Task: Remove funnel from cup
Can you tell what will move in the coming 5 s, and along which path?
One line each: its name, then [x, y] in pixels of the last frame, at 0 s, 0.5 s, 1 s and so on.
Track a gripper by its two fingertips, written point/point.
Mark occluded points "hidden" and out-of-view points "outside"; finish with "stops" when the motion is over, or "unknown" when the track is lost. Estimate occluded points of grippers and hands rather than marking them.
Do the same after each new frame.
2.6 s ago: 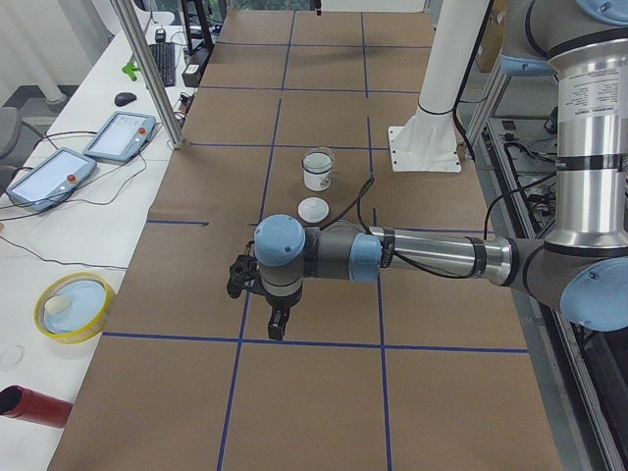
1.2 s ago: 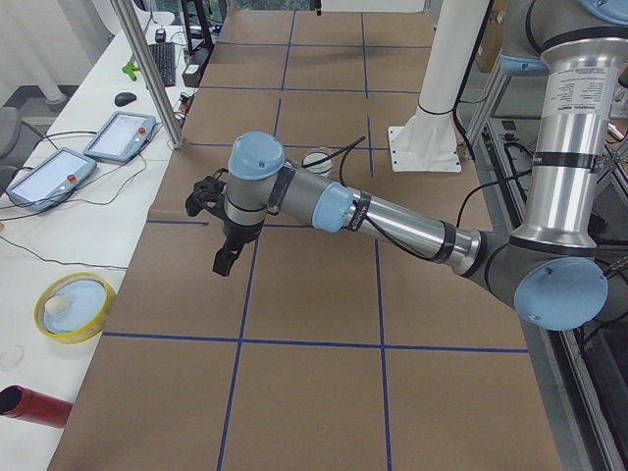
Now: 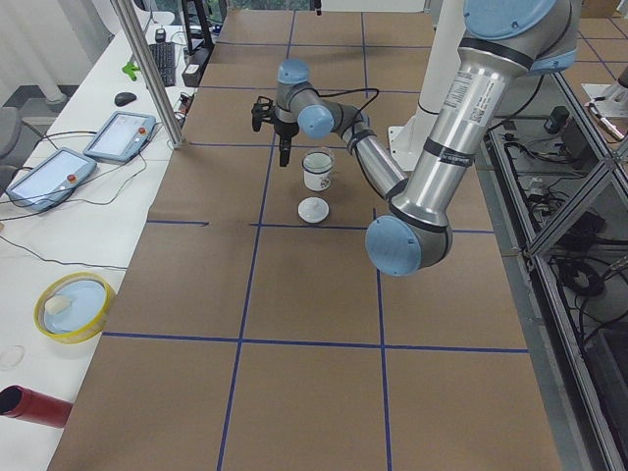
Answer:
clear glass funnel: [318, 160] [318, 160] [318, 160] [317, 151] [315, 140] [293, 130] [269, 144] [246, 163] [227, 179] stops
robot's left gripper: [283, 167]/[284, 146] [310, 153]/[308, 137] [315, 158]/[314, 144] [316, 154]/[316, 152] [320, 139]/[320, 138] [288, 118]/[288, 117] [243, 133]/[242, 132] [220, 159]/[220, 158] [217, 170]/[216, 168] [226, 166]/[216, 149] [245, 161]/[238, 137]

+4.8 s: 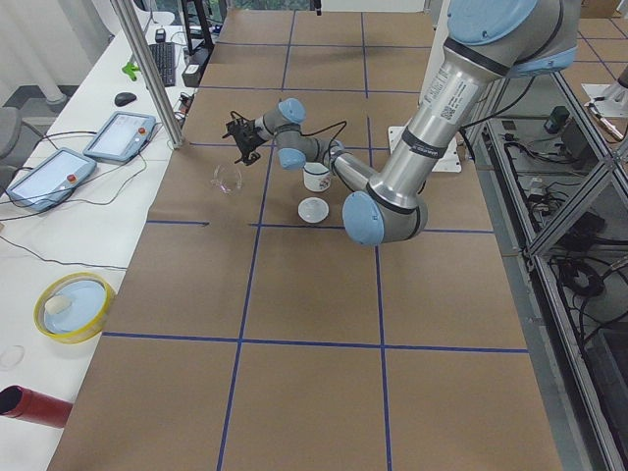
white round lid: [313, 210] [313, 210] [313, 210] [313, 210] [313, 210] [313, 210] [313, 210] [313, 209] [312, 208] [309, 196] [310, 178]
robot's left gripper: [236, 163]/[225, 140] [253, 165]/[253, 141] [265, 179]/[273, 160] [295, 200]/[301, 182] [306, 208]/[310, 191] [308, 211]/[311, 196] [312, 210]/[315, 197] [313, 209]/[315, 199] [313, 208]/[315, 200] [310, 200]/[312, 193] [306, 164]/[307, 157]

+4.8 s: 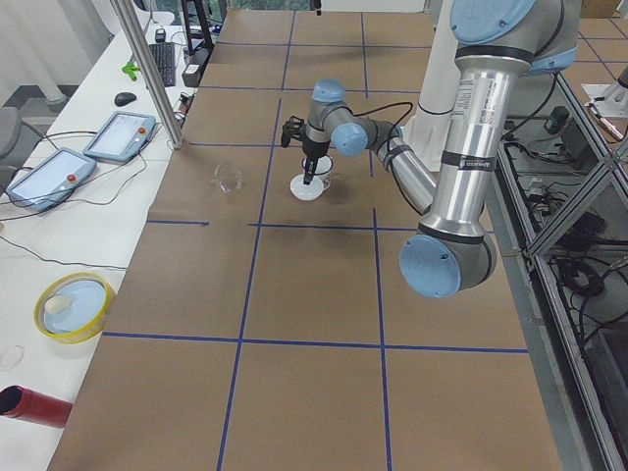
white round lid: [307, 186] [313, 170] [319, 156] [318, 158] stops
robot's left gripper: [307, 185]/[308, 177] [310, 154]/[310, 147] [319, 153]/[319, 147] [319, 155]/[319, 148] [318, 156]/[318, 150] [317, 158]/[317, 151] [317, 158]/[317, 152] [316, 160]/[316, 153] [315, 161]/[316, 144] [287, 180]/[297, 161] [253, 248]/[270, 226]

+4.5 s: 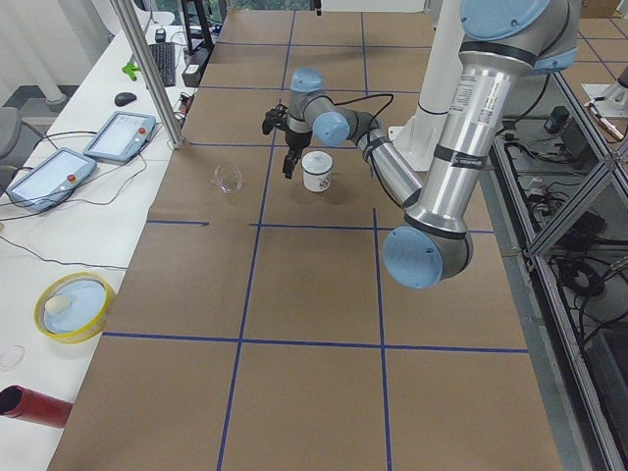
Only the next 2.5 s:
robot's left gripper: [289, 178]/[298, 159] [254, 244]/[271, 223] [252, 335]/[270, 304] [273, 354]/[286, 319] stops

